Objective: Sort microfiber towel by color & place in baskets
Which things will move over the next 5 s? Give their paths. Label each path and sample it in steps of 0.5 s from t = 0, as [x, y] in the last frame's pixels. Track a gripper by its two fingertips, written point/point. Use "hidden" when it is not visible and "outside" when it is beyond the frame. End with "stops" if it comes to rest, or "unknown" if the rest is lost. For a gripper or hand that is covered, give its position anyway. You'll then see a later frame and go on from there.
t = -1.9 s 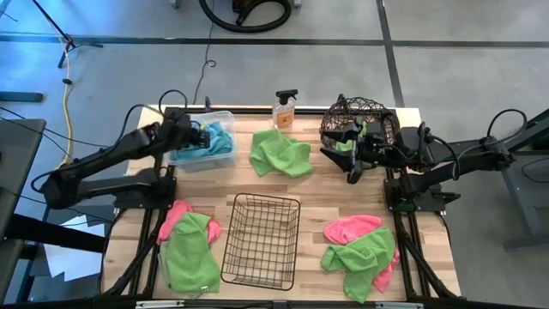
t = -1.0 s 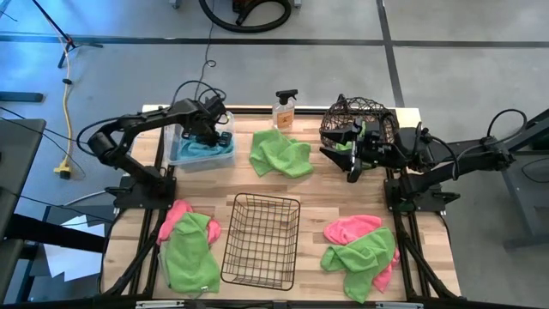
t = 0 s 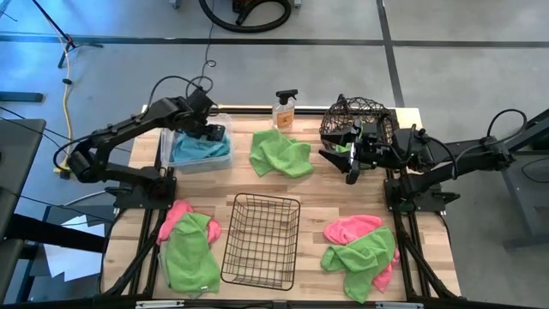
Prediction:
robot's left gripper: [206, 136]/[215, 138] [207, 120]/[216, 123] [211, 114]/[219, 118] [231, 134]/[227, 146] [233, 138]/[231, 152] [232, 137]/[231, 151] [232, 137]/[230, 151] [232, 137]/[230, 150] [232, 137]/[231, 150] [231, 131]/[231, 143] [231, 130]/[231, 142]
robot's right gripper: [319, 151]/[321, 136] [319, 151]/[320, 138] [319, 151]/[320, 138] [320, 150]/[321, 136] [320, 151]/[321, 138] [298, 167]/[301, 155] [278, 163]/[288, 153] [281, 168]/[291, 159] [284, 175]/[291, 167] [283, 166]/[283, 165] [283, 152]/[283, 152]

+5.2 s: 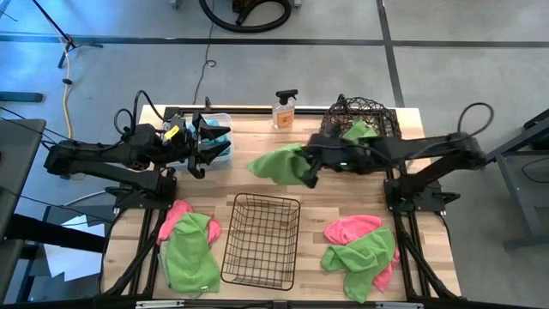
green microfiber towel: [282, 166] [287, 169] [298, 168] [329, 149] [360, 130] [360, 131] [358, 136] stops
robot's right gripper: [295, 151]/[295, 151] [309, 142]/[309, 142] [309, 149]/[309, 149] [342, 120]/[342, 120] [382, 93]/[382, 93] [373, 108]/[373, 108] [363, 128]/[363, 128] [359, 149]/[359, 149] [355, 145]/[359, 144] [349, 146]/[362, 143] [345, 134]/[356, 132]

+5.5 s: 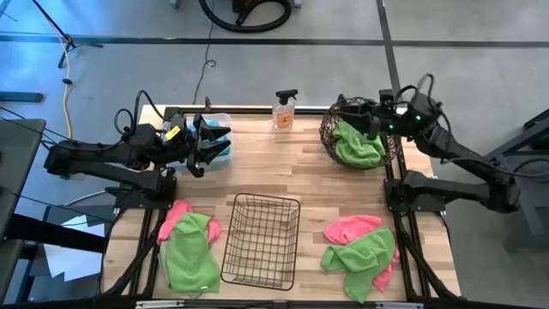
green microfiber towel: [361, 260] [361, 260] [361, 260] [361, 260] [361, 260] [361, 260] [359, 264] [357, 266] [351, 270] [329, 245] [301, 205]
robot's right gripper: [339, 115]/[340, 108] [332, 143]/[331, 128] [328, 150]/[327, 133] [330, 192]/[324, 175] [359, 248]/[368, 237] [369, 259]/[383, 252] [363, 260]/[378, 254] [368, 259]/[372, 257] [365, 264]/[365, 264] [348, 245]/[348, 245] [315, 206]/[315, 206]

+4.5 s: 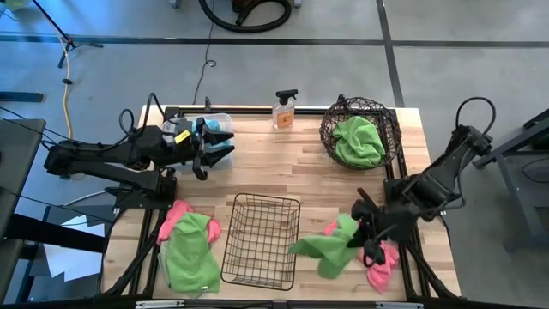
green microfiber towel: [329, 245] [301, 205] [282, 169] [301, 152] [310, 145] [345, 91] [355, 112] [365, 134] stops
robot's left gripper: [234, 136]/[235, 147] [230, 129]/[229, 141] [231, 130]/[231, 143] [246, 139]/[246, 153] stops
robot's right gripper: [348, 245]/[348, 245] [315, 206]/[315, 206] [299, 166]/[299, 166] [313, 146]/[313, 146] [312, 140]/[312, 140] [345, 84]/[345, 84] [369, 105]/[369, 105] [358, 134]/[358, 134] [352, 149]/[359, 147] [348, 134]/[360, 129] [335, 117]/[344, 109]

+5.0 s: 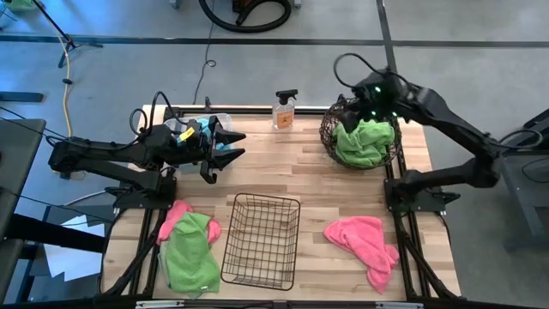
green microfiber towel: [191, 256] [191, 256] [191, 256] [191, 256] [191, 256] [191, 256] [191, 257] [191, 258] [191, 259] [190, 243] [220, 180]
robot's left gripper: [246, 137]/[246, 150] [246, 137]/[246, 150] [246, 137]/[246, 150] [247, 156]/[244, 168] [206, 205]/[205, 218] [188, 211]/[194, 225] [182, 222]/[190, 235] [183, 226]/[192, 237] [185, 233]/[186, 234] [182, 234]/[182, 234] [204, 173]/[204, 173]
robot's right gripper: [335, 117]/[344, 109] [325, 139]/[330, 126] [300, 157]/[305, 139] stops

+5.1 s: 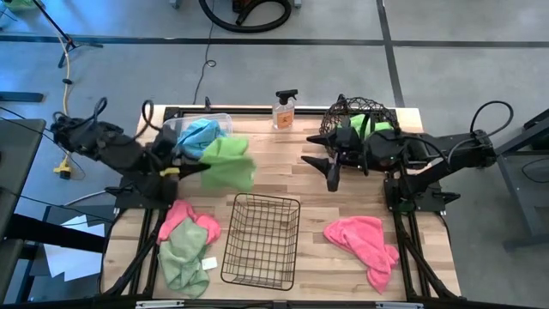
green microfiber towel: [227, 165] [261, 172] [267, 176] [274, 180] [272, 182] [265, 183] [266, 184] [278, 184] [302, 182] [324, 177] [324, 166]
robot's left gripper: [210, 165]/[210, 165] [245, 158]/[245, 158] [259, 160]/[259, 160] [272, 168]/[272, 168] [272, 171]/[272, 171] [275, 167]/[275, 167] [276, 164]/[276, 166] [264, 157]/[264, 168] [238, 144]/[238, 155] [250, 152]/[249, 162] [247, 145]/[246, 156]
robot's right gripper: [302, 157]/[307, 140] [307, 160]/[309, 142] [294, 161]/[297, 143] [281, 171]/[284, 153] [277, 176]/[280, 159] [269, 180]/[271, 163] [270, 176]/[270, 174] [278, 176]/[278, 176] [314, 164]/[314, 164] [330, 172]/[330, 172] [338, 126]/[338, 125]

